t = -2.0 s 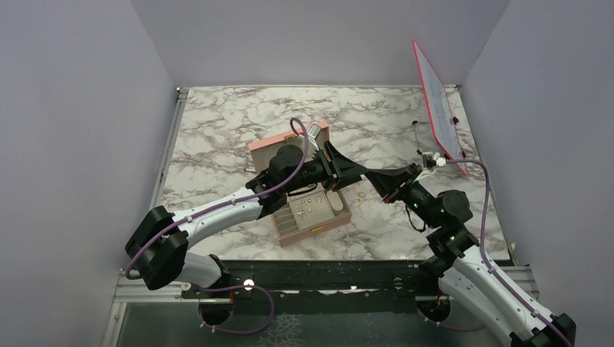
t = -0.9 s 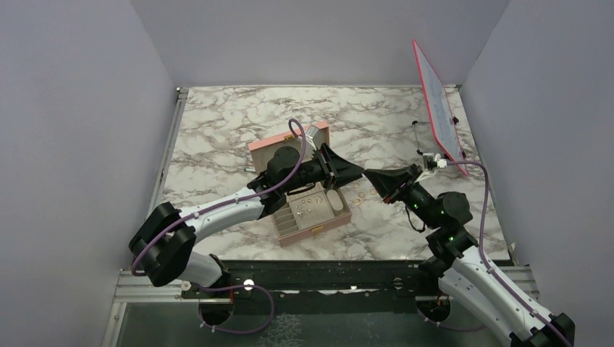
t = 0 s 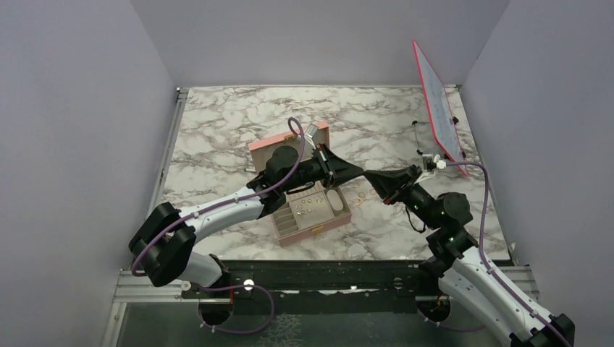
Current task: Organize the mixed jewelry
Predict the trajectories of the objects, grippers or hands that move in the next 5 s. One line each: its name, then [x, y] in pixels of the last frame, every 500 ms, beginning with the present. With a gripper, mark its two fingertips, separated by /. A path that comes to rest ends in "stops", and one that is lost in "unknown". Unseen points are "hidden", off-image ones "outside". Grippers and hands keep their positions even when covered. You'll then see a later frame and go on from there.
robot's left gripper: [363, 170]/[363, 169] [356, 171]/[356, 171] [328, 183]/[328, 183] [315, 202]/[315, 202] stops
robot's right gripper: [365, 171]/[365, 171] [369, 175]/[376, 169] [363, 176]/[371, 175] [358, 189]/[367, 192] stops

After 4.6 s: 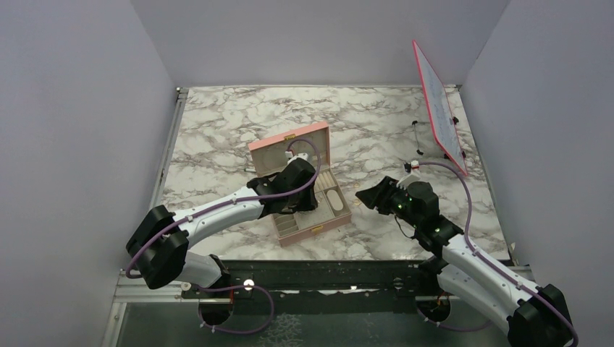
small stud earring: hidden hidden [308, 211] [304, 211] [299, 212] stops
robot's left gripper: [313, 204]/[316, 204] [313, 205]/[317, 204] [308, 196]/[319, 195] [289, 189]/[307, 187] [294, 183]/[314, 181] [310, 179]/[330, 179] [315, 179]/[333, 180] [318, 182]/[333, 182] [321, 188]/[343, 185] [345, 182]/[357, 179] [354, 175]/[359, 173]
robot's right gripper: [358, 193]/[367, 195] [358, 192]/[367, 195] [352, 196]/[358, 198] [337, 207]/[342, 208] [351, 185]/[361, 187] [373, 188]/[383, 191] [377, 187]/[382, 188] [376, 188]/[379, 188] [376, 187]/[376, 187] [363, 173]/[363, 173] [359, 174]/[359, 174]

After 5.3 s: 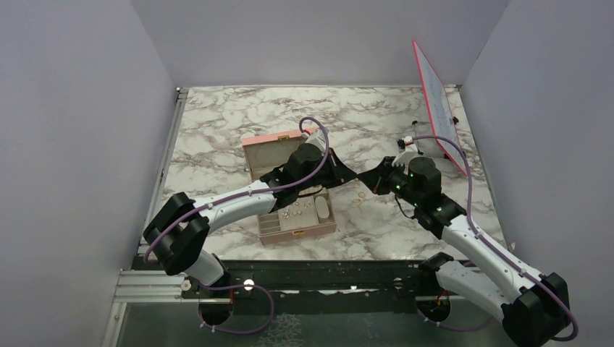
thin gold ring: [357, 175] [362, 173] [361, 166] [363, 159] [362, 158] [361, 159] [357, 160] [338, 170] hidden hidden hidden
robot's left gripper: [356, 174]/[356, 174] [359, 170]/[359, 170] [359, 164]/[359, 164] [361, 154]/[361, 154] [360, 154]/[360, 154] [359, 157]/[359, 157] [337, 164]/[343, 159] [286, 162]/[304, 157] [270, 165]/[292, 160] [264, 163]/[288, 159] [264, 163]/[287, 159]
robot's right gripper: [359, 175]/[359, 175] [364, 172]/[372, 172] [365, 164]/[371, 167] [367, 158]/[365, 159] [366, 157]/[364, 159] [363, 158]/[363, 158] [361, 157]/[361, 158] [345, 166]/[345, 166] [316, 178]/[316, 178] [309, 182]/[309, 182] [310, 186]/[310, 185]

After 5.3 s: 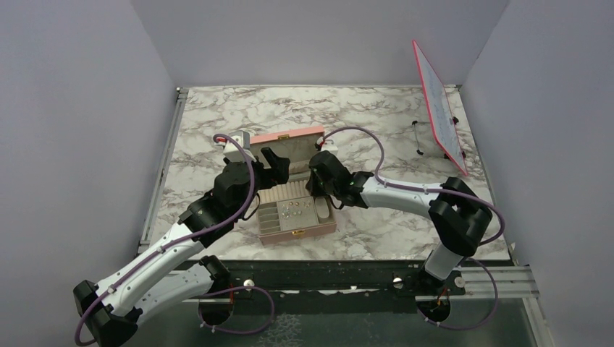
gold ring: hidden hidden hidden [358, 202] hidden hidden hidden hidden [345, 178] stops
robot's left gripper: [264, 163]/[288, 159] [265, 163]/[289, 159] [269, 164]/[293, 160] [265, 160]/[291, 159] [275, 163]/[301, 162] [280, 163]/[305, 163] [286, 165]/[311, 165] [314, 174]/[333, 173] [335, 174]/[343, 173] [341, 177]/[343, 177] [343, 178]/[343, 178]
robot's right gripper: [310, 185]/[310, 185] [308, 181]/[314, 180] [323, 175]/[330, 174] [356, 187]/[365, 189] [360, 198]/[366, 199] [360, 198]/[362, 198] [362, 197]/[362, 197] [357, 180]/[357, 180] [348, 176]/[348, 176] stops

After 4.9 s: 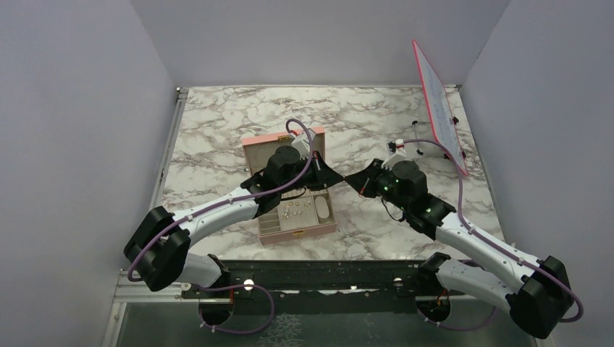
gold ring: [344, 178] [343, 175] [340, 166] [341, 160] [340, 159] [339, 159] [335, 162] [321, 172] [301, 182] hidden hidden
robot's left gripper: [343, 177]/[343, 177] [341, 176]/[341, 176] [338, 163]/[338, 163] [338, 156]/[338, 156] [338, 156]/[338, 156] [337, 157]/[337, 157] [328, 161]/[333, 158] [291, 156]/[309, 152] [271, 158]/[295, 154] [263, 156]/[287, 152] [263, 156]/[287, 152]
robot's right gripper: [346, 178]/[346, 178] [346, 169]/[354, 172] [341, 163]/[343, 169] [346, 154]/[342, 157] [345, 155]/[343, 157] [342, 156]/[342, 157] [340, 157]/[340, 158] [323, 172]/[324, 173] [304, 180]/[306, 180] stops

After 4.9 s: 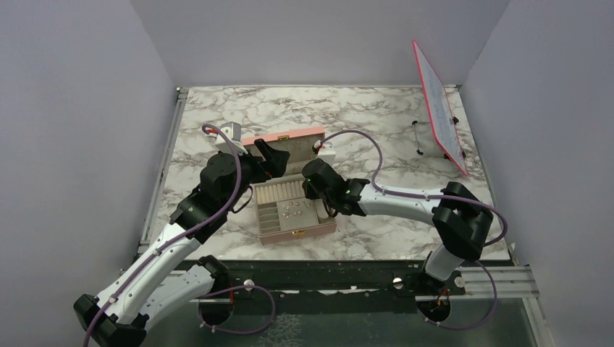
robot's left gripper: [263, 156]/[287, 152] [264, 157]/[288, 152] [265, 157]/[288, 152] [265, 158]/[289, 152] [265, 158]/[289, 152] [266, 158]/[289, 152] [266, 158]/[290, 153] [266, 158]/[290, 153] [269, 159]/[292, 154] [276, 163]/[299, 158] [280, 165]/[303, 159]
robot's right gripper: [305, 185]/[306, 185] [304, 186]/[305, 186] [303, 187]/[305, 186] [300, 183]/[307, 183] [304, 184]/[306, 184] [304, 184]/[305, 184] [305, 187]/[306, 187] [306, 174]/[312, 174] [350, 173]/[359, 175] [357, 189]/[364, 189] [358, 193]/[362, 193]

